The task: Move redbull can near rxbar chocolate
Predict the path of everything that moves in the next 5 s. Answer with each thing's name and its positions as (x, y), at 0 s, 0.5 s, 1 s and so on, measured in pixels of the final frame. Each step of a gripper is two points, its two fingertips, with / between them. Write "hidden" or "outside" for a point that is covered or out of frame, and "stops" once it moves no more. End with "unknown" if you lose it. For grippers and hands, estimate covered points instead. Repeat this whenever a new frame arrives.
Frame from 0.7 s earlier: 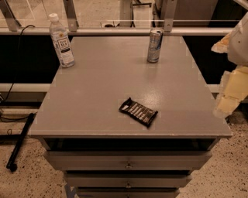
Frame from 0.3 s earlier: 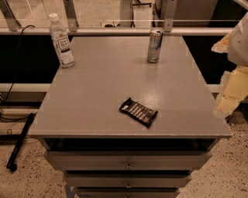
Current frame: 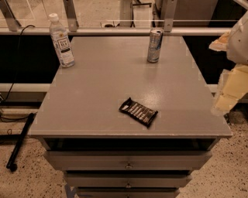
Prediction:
robot gripper: (216, 112)/(211, 47) (198, 91)/(204, 34) (186, 76)/(198, 26) (176, 67)/(193, 22) (168, 63)/(189, 22) (153, 55)/(173, 25) (144, 50)/(160, 28) (140, 47)/(153, 31) (141, 44)/(151, 32) (142, 42)/(150, 33) (140, 44)/(148, 35)

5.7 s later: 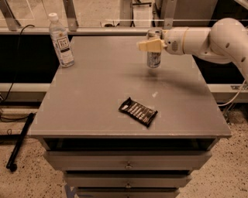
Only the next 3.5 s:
silver and blue Red Bull can: (154, 48) (155, 60) (153, 70) (148, 78) (146, 79) (145, 77) stops
robot gripper: (138, 46)/(146, 37) (138, 57)/(148, 46) (136, 67)/(145, 55) (131, 75)/(140, 62) (129, 76)/(136, 63) (127, 82)/(142, 59) (136, 85)/(153, 55) (145, 86)/(162, 52)

